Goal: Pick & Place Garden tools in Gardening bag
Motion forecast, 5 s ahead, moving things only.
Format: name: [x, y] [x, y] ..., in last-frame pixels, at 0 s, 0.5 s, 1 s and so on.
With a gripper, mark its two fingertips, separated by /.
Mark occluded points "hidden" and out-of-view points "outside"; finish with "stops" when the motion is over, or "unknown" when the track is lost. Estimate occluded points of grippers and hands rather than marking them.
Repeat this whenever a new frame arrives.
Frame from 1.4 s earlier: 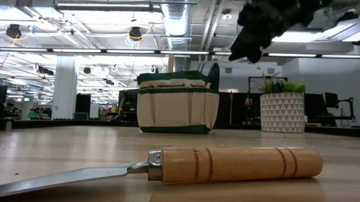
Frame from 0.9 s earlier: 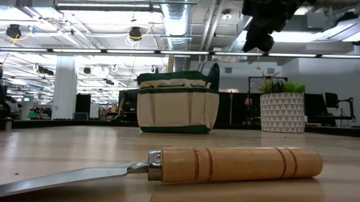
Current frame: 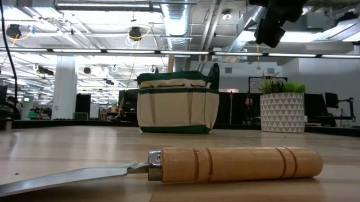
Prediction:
wide trowel with wooden handle: hidden hidden hidden hidden hidden hidden hidden [128, 13] [149, 7] [161, 9] [170, 17]
robot's left gripper: outside outside outside outside outside outside [54, 77]/[53, 77] outside outside outside [175, 8]/[176, 8]
robot's right gripper: [264, 30]/[257, 43] [278, 22]/[268, 38] [280, 21]/[270, 37] [280, 21]/[270, 36] [282, 23]/[273, 38] [281, 24]/[272, 38] [281, 24]/[273, 38] [276, 25]/[269, 37] [274, 23]/[267, 36] [267, 26]/[262, 38] [266, 29]/[261, 40]

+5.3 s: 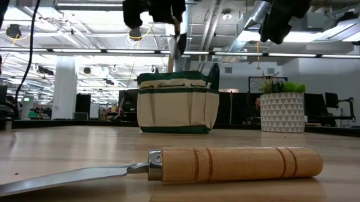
wide trowel with wooden handle: [177, 29] [175, 45] [173, 60] [170, 70] [167, 78] [168, 85] [168, 85] [168, 85] [168, 85] hidden hidden
narrow trowel with wooden handle: [161, 169] [161, 169] [161, 169] [161, 169] [161, 169] [161, 169] [161, 169] [161, 169] [161, 169] [154, 166] [154, 161]
robot's left gripper: [181, 19]/[181, 19] [182, 42]/[182, 41] [180, 46]/[180, 46] [171, 61]/[172, 61] [172, 66]/[180, 65] [170, 51]/[184, 52] outside outside outside stops
robot's right gripper: [268, 30]/[262, 41] [274, 35]/[267, 45] [275, 35]/[268, 45] [275, 36]/[268, 45] [274, 35]/[267, 45] [272, 34]/[265, 43] [246, 14]/[239, 27] [202, 15]/[194, 33] [215, 45]/[194, 67] [225, 149]/[193, 146] [185, 161]/[173, 150]

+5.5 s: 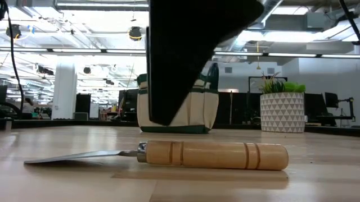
narrow trowel with wooden handle: [156, 155] [156, 155] [156, 155] [148, 128] [162, 46] [198, 2] [208, 11] [203, 24] [199, 33] [196, 43] [189, 49]
robot's right gripper: [169, 121]/[164, 120] [153, 119]/[154, 118] [157, 178]/[159, 162] [167, 170]/[169, 166] [147, 21]/[151, 21] [198, 6]/[203, 7] [218, 15]/[222, 17] [176, 43]/[180, 44] [199, 26]/[202, 29] [193, 46]/[197, 47] [187, 60]/[191, 61]

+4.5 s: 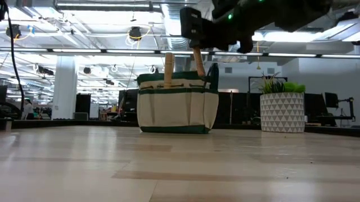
narrow trowel with wooden handle: [196, 43] [189, 49] [183, 55] [184, 65] [189, 77] [191, 79] [193, 78] stops
robot's right gripper: [193, 46]/[197, 47] [187, 60]/[191, 61] [181, 56]/[185, 56] [183, 67]/[187, 67] [187, 83]/[191, 82] [181, 70]/[201, 67] outside/[217, 1] outside outside outside outside

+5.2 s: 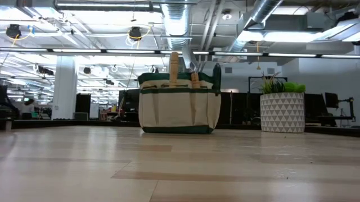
robot's left gripper: outside outside [116, 0]/[116, 0] [95, 15]/[95, 15] [88, 18]/[88, 18] [88, 29]/[88, 29] [89, 38]/[89, 38] stops
robot's right gripper: outside outside outside [289, 13]/[289, 13] [287, 28]/[287, 28] [287, 46]/[287, 46] stops

